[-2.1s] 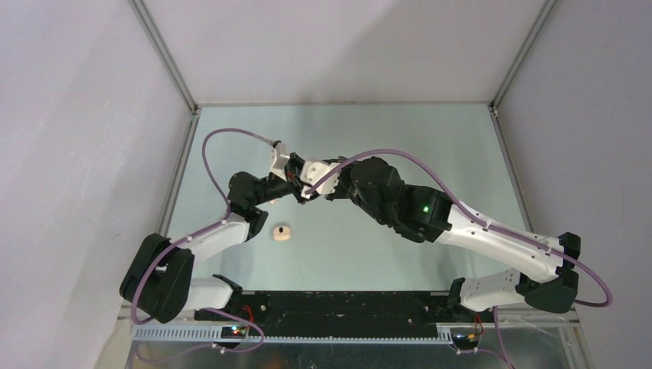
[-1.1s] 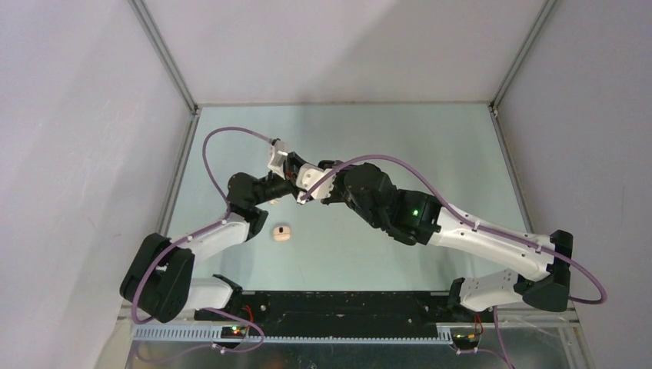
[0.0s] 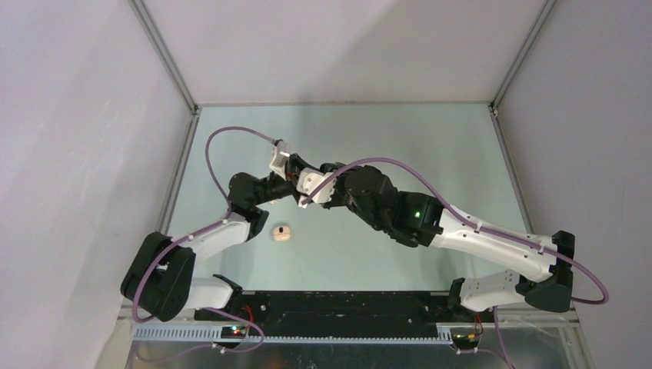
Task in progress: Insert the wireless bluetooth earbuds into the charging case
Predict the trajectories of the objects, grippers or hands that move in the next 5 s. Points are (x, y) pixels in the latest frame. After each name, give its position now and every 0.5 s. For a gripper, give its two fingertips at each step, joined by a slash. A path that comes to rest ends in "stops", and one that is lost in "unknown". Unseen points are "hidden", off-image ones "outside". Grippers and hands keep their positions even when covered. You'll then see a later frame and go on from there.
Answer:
robot's right gripper: (332, 174)/(336, 164) (331, 178)/(341, 152) (337, 162)/(350, 137) (331, 166)/(339, 150) (331, 166)/(335, 156) (336, 171)/(341, 160) (337, 161)/(350, 136) (340, 191)/(349, 165) (336, 194)/(345, 171) (336, 198)/(344, 175) (334, 202)/(341, 179)

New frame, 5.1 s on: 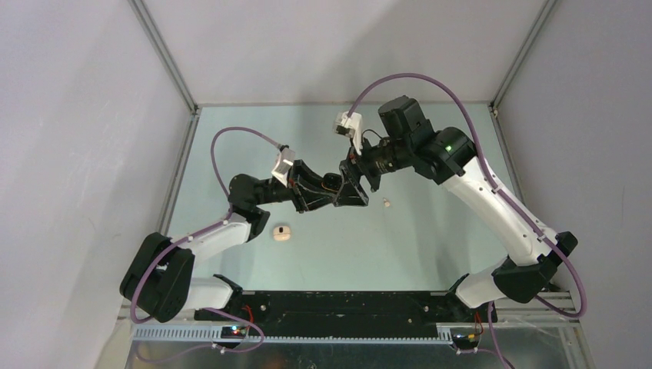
robot's right gripper: (334, 202)/(341, 179) (334, 205)/(342, 181) (344, 195)/(352, 167) (364, 173)/(375, 152) (350, 172)/(357, 163) (352, 184)/(354, 183) (353, 196)/(354, 195) (345, 207)/(347, 205) (354, 193)/(356, 191) (350, 198)/(351, 196) (343, 205)/(344, 203)

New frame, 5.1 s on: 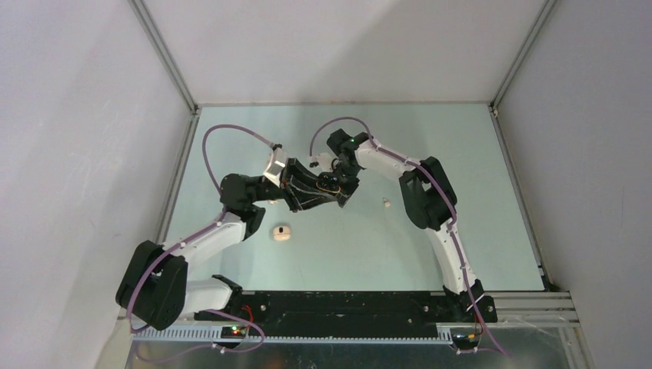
robot's right gripper: (341, 206)/(343, 203) (337, 204)/(341, 198) (351, 180)/(355, 167) (342, 188)/(345, 178) (339, 192)/(342, 185) (339, 194)/(343, 190) (339, 196)/(342, 194) (340, 198)/(344, 196) (341, 199)/(344, 197) (342, 198)/(342, 197) (347, 191)/(348, 190)

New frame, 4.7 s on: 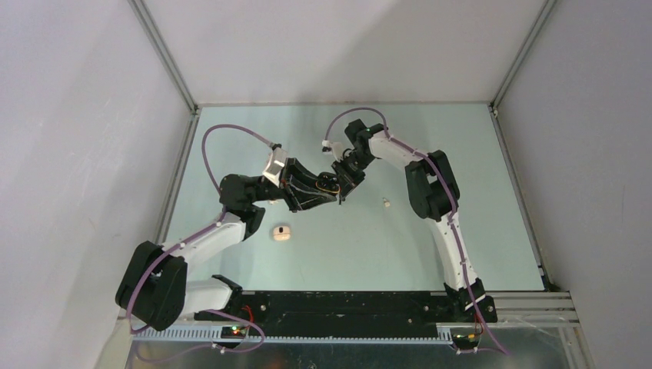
black earbud: (341, 200) (350, 182) (370, 154) (379, 135) (348, 153) (329, 165) hidden hidden hidden hidden hidden
robot's right gripper: (343, 197)/(343, 196) (352, 179)/(352, 178) (372, 153)/(373, 152) (387, 128)/(388, 127) (354, 148)/(355, 146) (330, 160)/(331, 159) (326, 170)/(327, 169) stops

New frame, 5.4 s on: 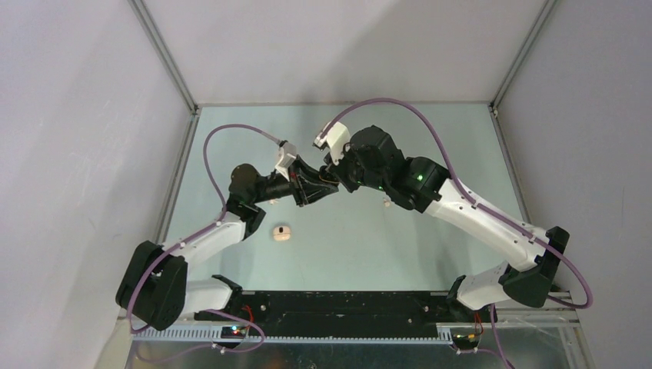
black charging case: (329, 175) (329, 177) hidden (327, 177) (328, 177) (329, 177) (329, 177) (329, 177) (329, 179) (326, 188) (323, 197)
robot's left gripper: (337, 182)/(338, 188) (337, 182)/(338, 188) (337, 184)/(338, 190) (337, 183)/(338, 189) (337, 182)/(338, 188) (337, 182)/(338, 188) (337, 182)/(338, 188) (337, 183)/(338, 190) (336, 184)/(337, 191) (331, 193)/(331, 200) (329, 200)/(329, 208)
robot's right gripper: (332, 171)/(332, 170) (330, 173)/(331, 172) (325, 179)/(326, 177) (323, 183)/(324, 180) (333, 168)/(337, 162) (334, 178)/(338, 168) (330, 178)/(335, 167) (330, 173)/(332, 169) (330, 173)/(332, 169) (333, 187)/(334, 183) (329, 195)/(330, 190)

